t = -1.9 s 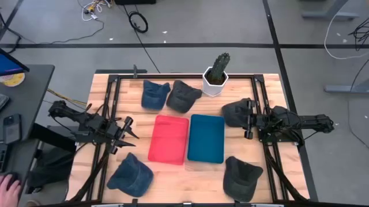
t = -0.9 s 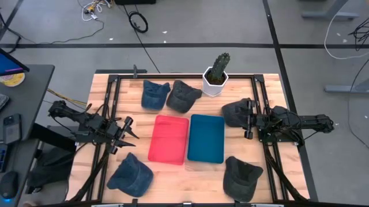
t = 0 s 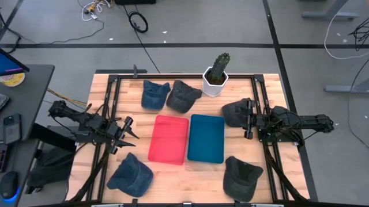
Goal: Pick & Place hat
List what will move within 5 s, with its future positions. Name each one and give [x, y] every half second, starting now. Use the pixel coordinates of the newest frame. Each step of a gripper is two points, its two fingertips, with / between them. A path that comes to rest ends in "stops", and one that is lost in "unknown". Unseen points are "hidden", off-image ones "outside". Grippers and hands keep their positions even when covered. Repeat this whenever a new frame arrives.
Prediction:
robot's right gripper: [231, 122]/[232, 115] [231, 122]/[232, 115] [231, 122]/[232, 115] [231, 122]/[232, 115] [231, 122]/[232, 115] [231, 122]/[232, 115] [231, 122]/[232, 115] [231, 122]/[232, 115] [231, 122]/[232, 115] [231, 121]/[232, 115] [246, 108]/[250, 101]

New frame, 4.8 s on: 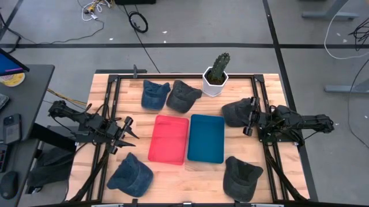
robot's right gripper: [233, 116]/[235, 109] [290, 98]/[290, 91] [290, 101]/[289, 93] [292, 85]/[288, 76] [264, 89]/[261, 82] [246, 128]/[246, 123] [253, 150]/[254, 145] [253, 175]/[255, 169] [234, 200]/[234, 195] outside/[237, 205] [243, 197]/[244, 193]

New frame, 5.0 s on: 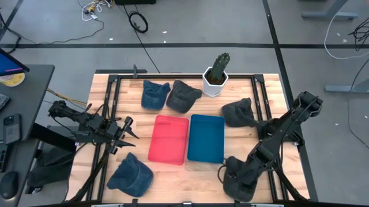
black baseball cap: [241, 179] [241, 179] [241, 179] [241, 179] [241, 179] [241, 178] [239, 174] [228, 151] [215, 143] [208, 140] [207, 143]
robot's right gripper: [243, 197]/[244, 193] [243, 186]/[243, 183] [236, 191]/[235, 188] [237, 187]/[237, 182] [242, 183]/[242, 174] [245, 184]/[245, 182] [246, 178]/[246, 178] [233, 152]/[233, 152] [220, 139]/[220, 139] [214, 142]/[214, 142] [213, 146]/[213, 146]

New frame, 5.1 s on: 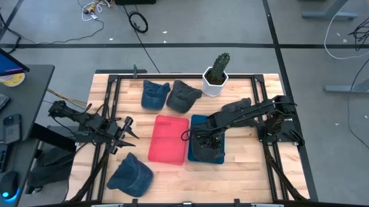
robot's right gripper: [213, 147]/[213, 147] [211, 148]/[211, 147] [213, 144]/[213, 143] [214, 146]/[214, 144] [221, 145]/[221, 138] [219, 135]/[222, 129] [225, 118]/[230, 113] [237, 116]/[242, 112] [236, 114]/[241, 111] [238, 113]/[239, 112] [239, 108]/[239, 108]

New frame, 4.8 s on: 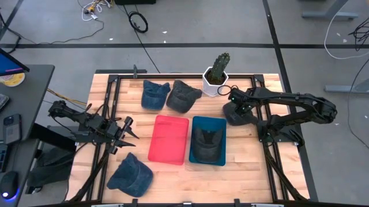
black baseball cap: [239, 112] [234, 106] [219, 124] [212, 133] [207, 141] stops
robot's right gripper: [239, 112]/[239, 112] [235, 108]/[235, 108] [224, 124]/[224, 124] [216, 137]/[216, 137] [213, 141]/[213, 141] [211, 147]/[210, 146] [212, 146]/[210, 142] [185, 102]/[189, 94] [182, 81]/[189, 74] [185, 84]/[189, 79] [178, 91]/[182, 86]

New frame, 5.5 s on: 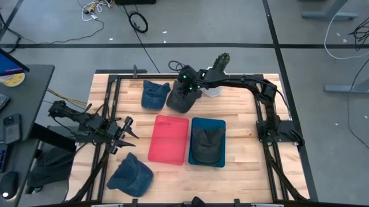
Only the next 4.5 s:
black baseball cap: [183, 97] [183, 97] [184, 96] [185, 96] [183, 97] [188, 110] [201, 130] [206, 139] [204, 145] [204, 147]
robot's right gripper: [179, 92]/[183, 88] [179, 96]/[183, 91] [182, 98]/[185, 93] [185, 98]/[185, 97] [185, 95]/[185, 95] [192, 112]/[192, 112] [205, 132]/[205, 132] [209, 139]/[209, 139] [212, 149]/[212, 149] [210, 151]/[210, 150]

